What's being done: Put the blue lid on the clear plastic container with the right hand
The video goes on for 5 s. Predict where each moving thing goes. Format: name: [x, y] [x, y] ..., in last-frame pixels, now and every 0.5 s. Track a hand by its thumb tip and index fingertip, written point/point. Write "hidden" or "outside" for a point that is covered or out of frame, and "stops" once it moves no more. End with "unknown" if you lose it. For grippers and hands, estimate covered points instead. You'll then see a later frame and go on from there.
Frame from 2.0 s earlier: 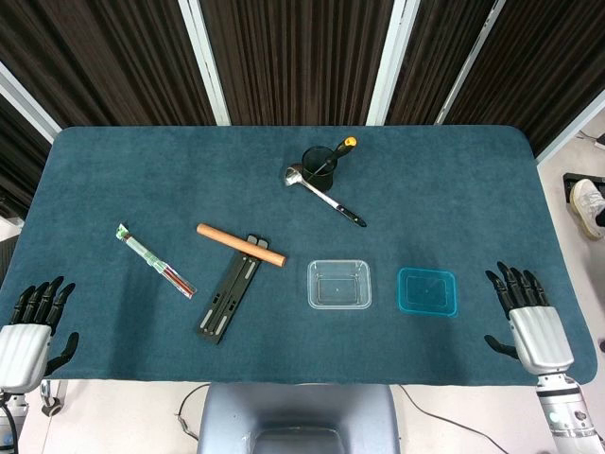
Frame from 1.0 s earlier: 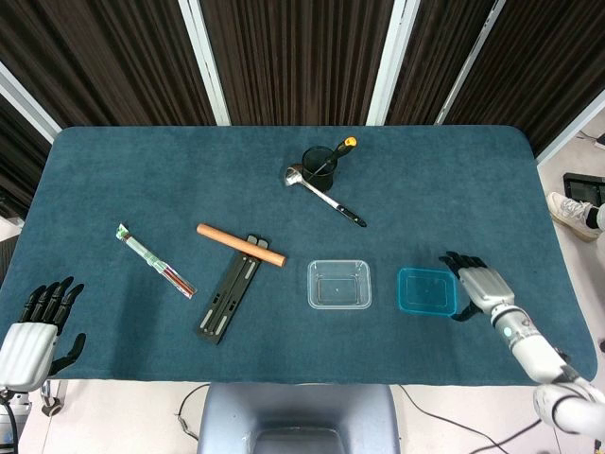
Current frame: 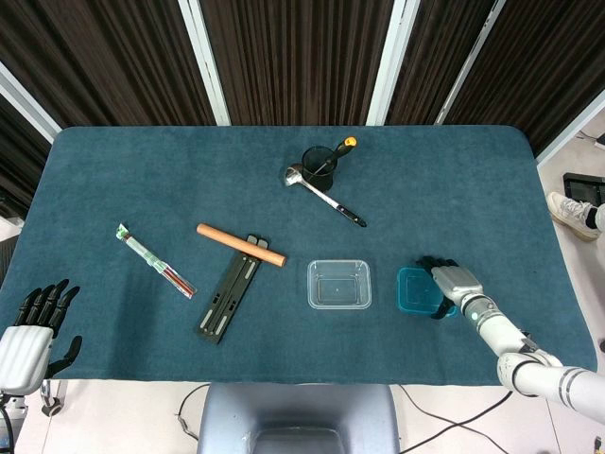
blue plastic lid: [426, 291] [426, 291] [425, 291] [421, 289] [416, 279] [387, 272] [353, 277] [346, 280] [344, 283] [342, 284] [340, 285]
right robot hand: [431, 317]/[417, 262] [430, 316]/[416, 262] [429, 316]/[414, 263] [425, 314]/[411, 261] [421, 306]/[407, 250] [394, 301]/[377, 242] [360, 304]/[341, 247] [352, 307]/[334, 251] [351, 309]/[334, 253] [348, 310]/[331, 255] [347, 311]/[328, 257]

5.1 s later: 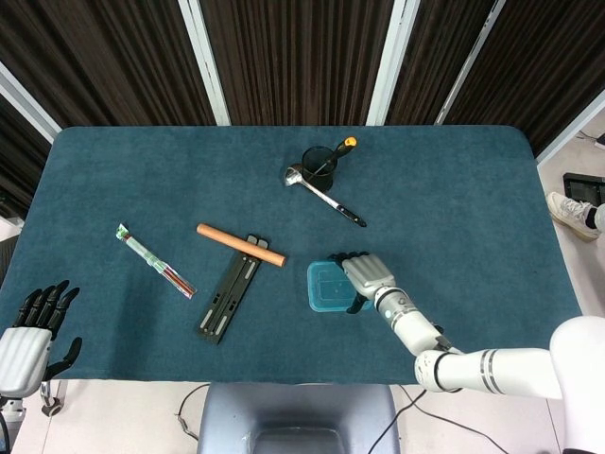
right robot hand: [347, 311]/[328, 257] [346, 312]/[327, 258] [346, 312]/[328, 258] [346, 311]/[328, 257] [347, 311]/[329, 257] [348, 312]/[329, 257] [351, 312]/[330, 255] [351, 310]/[329, 252] [349, 307]/[326, 252] [339, 302]/[320, 258] [331, 302]/[311, 259]

